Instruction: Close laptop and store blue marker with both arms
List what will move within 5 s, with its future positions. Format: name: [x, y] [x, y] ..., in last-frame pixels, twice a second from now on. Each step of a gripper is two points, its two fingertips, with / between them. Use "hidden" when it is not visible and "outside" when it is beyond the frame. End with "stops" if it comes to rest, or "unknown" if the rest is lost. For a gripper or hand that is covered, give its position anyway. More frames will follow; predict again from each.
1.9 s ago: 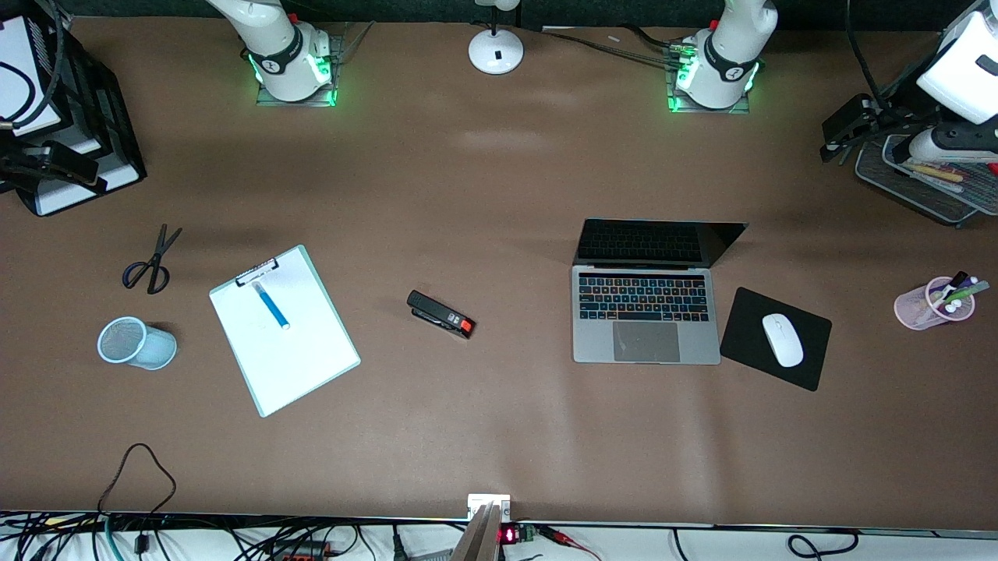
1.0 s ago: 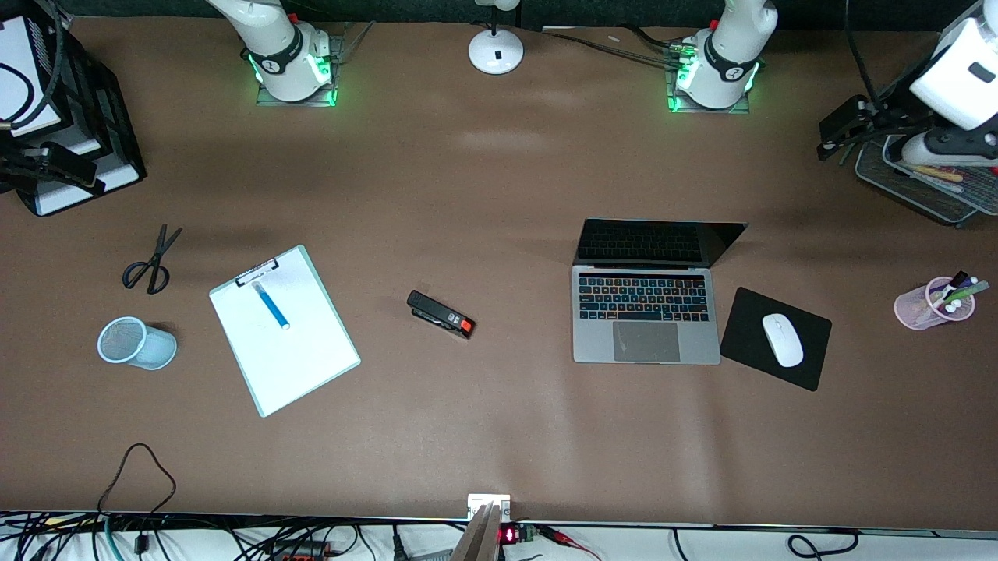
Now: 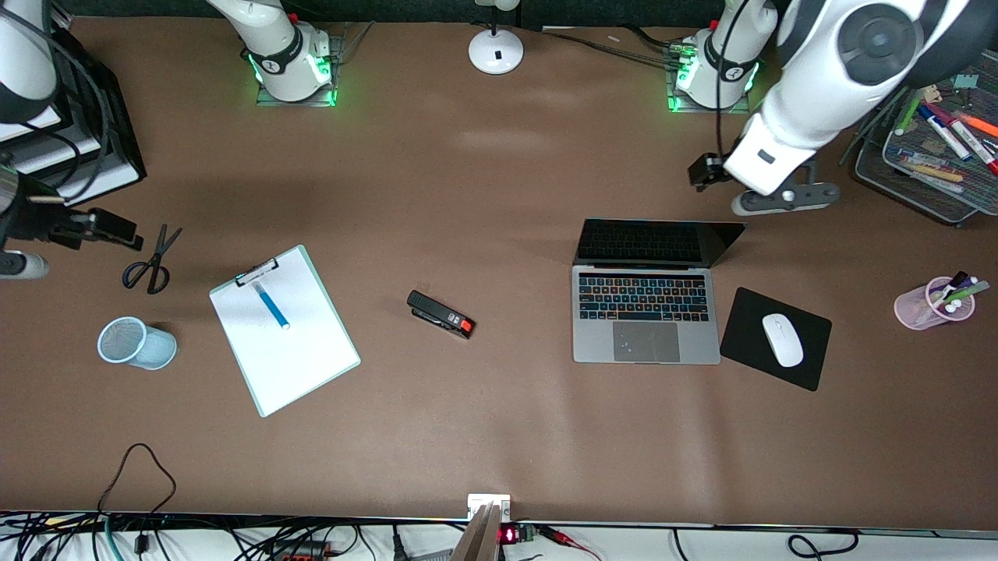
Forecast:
silver laptop: [650, 291] [650, 291] [650, 291] [650, 299] [649, 307] [650, 311] stops
robot's left gripper: [699, 187]/[753, 181] [667, 199]/[715, 193] [649, 199]/[695, 195] [629, 220]/[673, 218] [624, 247]/[670, 247] [617, 272]/[661, 273] [609, 294]/[650, 296] [610, 314]/[651, 317] [608, 323]/[648, 327] [617, 330]/[659, 333] [654, 315]/[703, 316]
robot's right gripper: [80, 244]/[136, 245] [133, 279]/[184, 277] [170, 307]/[215, 291] [213, 321]/[254, 300] [228, 334]/[265, 310] [249, 336]/[285, 311] [256, 335]/[285, 315] [260, 333]/[284, 316] [263, 331]/[282, 318] stops

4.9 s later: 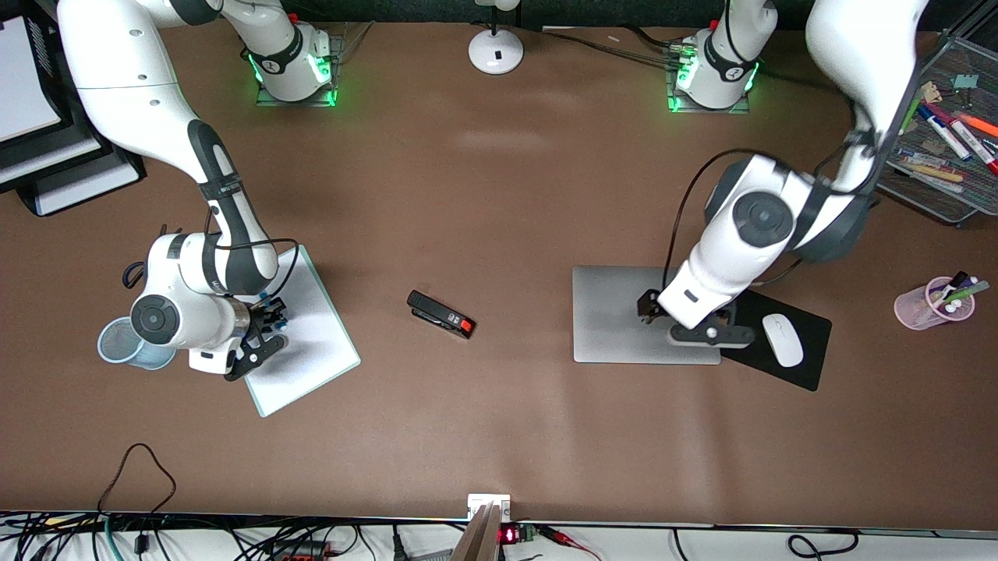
blue marker: [271, 305] [271, 305] [259, 313] [213, 339] [155, 354] [113, 344] [91, 329] [95, 321] [106, 328] [116, 337] [119, 338]
robot's left gripper: [647, 319]/[695, 320] [695, 289]/[752, 286] [743, 250]/[809, 243] [779, 205]/[851, 204] [803, 155]/[874, 159] [791, 148]/[859, 153] stops
robot's right gripper: [268, 329]/[282, 319] [271, 327]/[281, 320] [271, 330]/[277, 326] [214, 360]/[221, 355] [155, 361]/[162, 355] [113, 355]/[120, 346] [89, 331]/[94, 322] [97, 319]/[102, 311] [103, 327]/[108, 319] [117, 337]/[122, 329] [122, 337]/[126, 330]

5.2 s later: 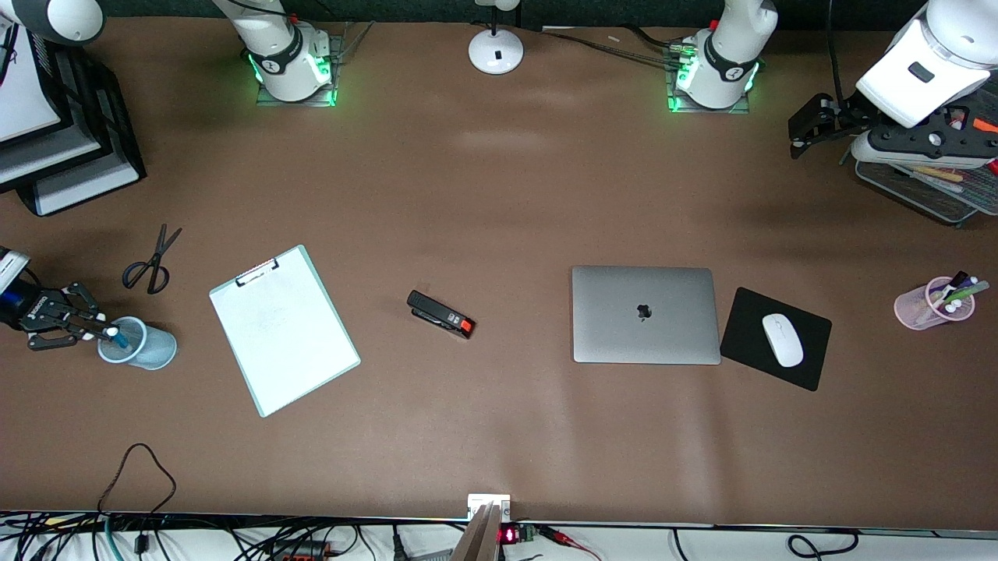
robot's right gripper: [117, 339]/[122, 331] [126, 341]/[130, 334] [117, 345]/[131, 323] [84, 333]/[104, 288] [51, 312]/[72, 260] [85, 310]/[104, 255] [121, 302]/[150, 256] [146, 255]/[191, 226] [78, 198]/[138, 194] [40, 176]/[105, 176] unknown

